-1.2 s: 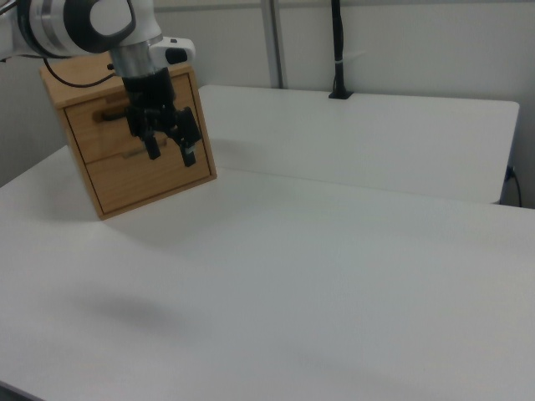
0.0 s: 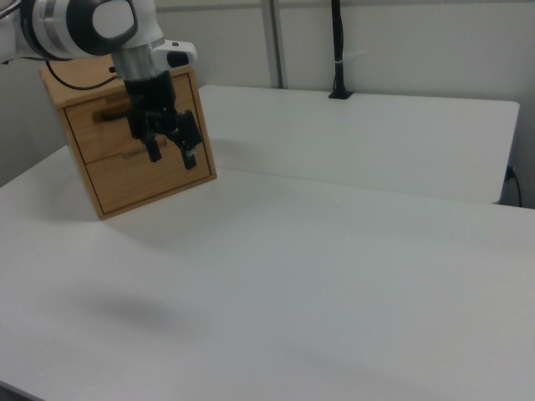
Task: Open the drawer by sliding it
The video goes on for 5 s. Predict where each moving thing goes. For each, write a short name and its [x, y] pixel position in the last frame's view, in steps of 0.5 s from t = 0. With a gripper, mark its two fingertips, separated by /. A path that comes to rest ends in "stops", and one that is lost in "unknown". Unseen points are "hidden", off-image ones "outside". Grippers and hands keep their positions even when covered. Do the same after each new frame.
wooden drawer with black handle: [134, 118] [134, 118] [134, 118] [134, 118] [134, 118] [134, 118] [134, 118] [134, 118] [134, 118] [135, 119] [141, 127]
gripper: [191, 166]/[159, 160] [188, 168]/[160, 157] [176, 166]/[157, 148] [155, 141]/[139, 115] [145, 131]/[130, 101] [142, 117]/[135, 100] [152, 117]/[146, 105] [145, 121]/[139, 107] [139, 117]/[135, 109] [139, 116]/[136, 110] [153, 126]/[149, 120]

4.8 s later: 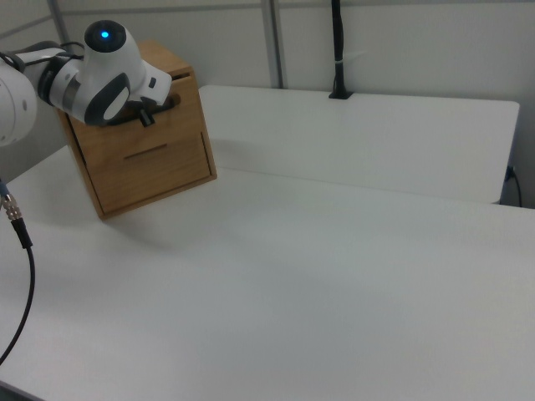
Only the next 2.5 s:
wooden drawer with black handle: [137, 121] [146, 134] [151, 139] [154, 143] stops
gripper: [145, 119]/[142, 113] [165, 140]/[162, 134] [179, 158]/[175, 152] [181, 158]/[174, 148] [201, 165]/[179, 146] [219, 164]/[185, 155]

